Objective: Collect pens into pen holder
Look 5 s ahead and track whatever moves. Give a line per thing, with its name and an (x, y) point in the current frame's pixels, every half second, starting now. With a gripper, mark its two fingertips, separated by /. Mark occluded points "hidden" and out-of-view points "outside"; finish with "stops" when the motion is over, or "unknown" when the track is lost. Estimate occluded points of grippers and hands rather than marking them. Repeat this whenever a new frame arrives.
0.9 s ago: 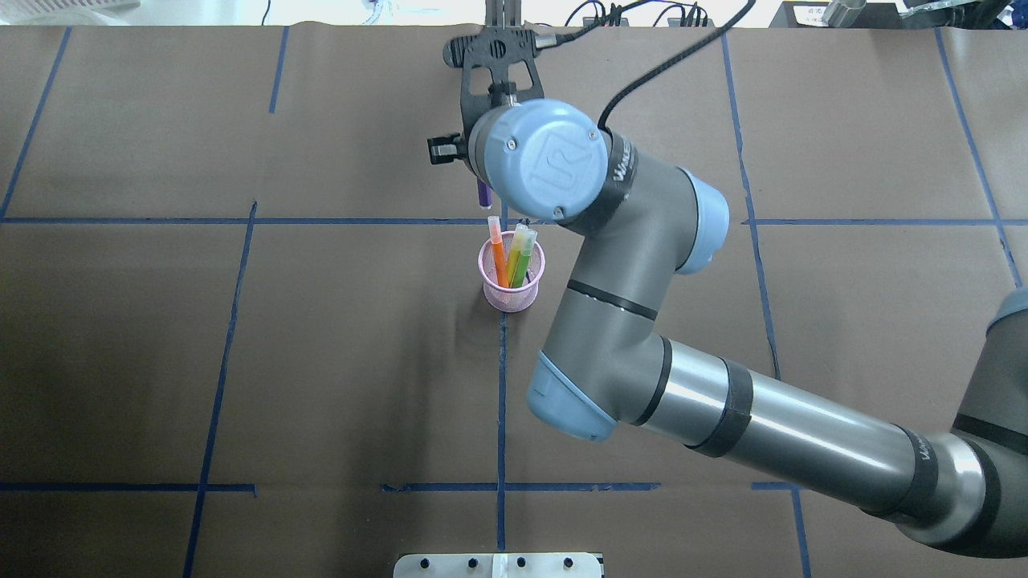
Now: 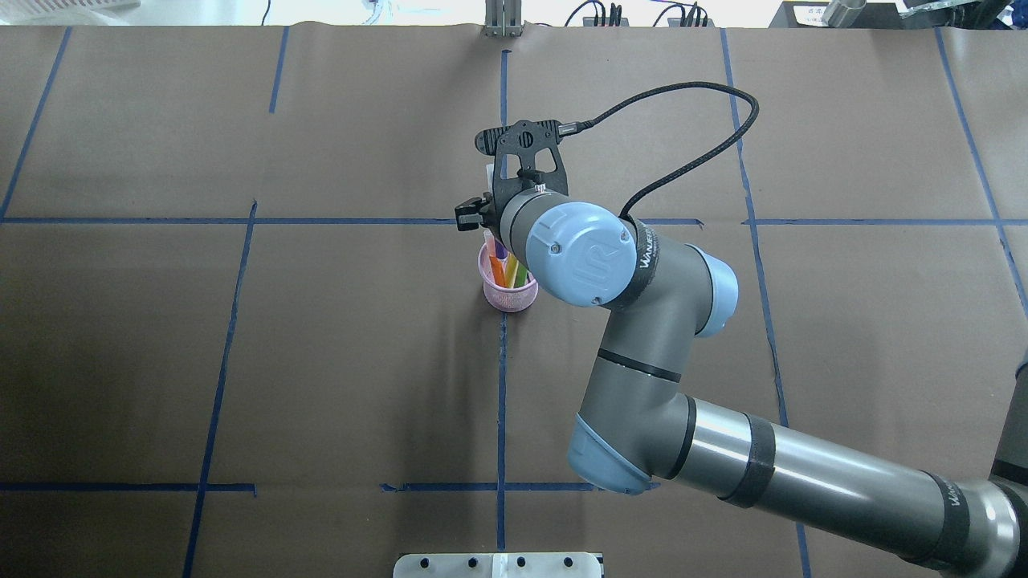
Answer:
purple highlighter pen: (495, 214) (502, 225) (509, 237) (505, 258) stops
robot's right gripper: (491, 200)/(502, 198) (496, 215)/(507, 213) (501, 221)/(516, 218) (476, 219)/(532, 210) (539, 168)/(610, 164) (705, 120)/(776, 115) (931, 136)/(995, 118) outside outside outside outside

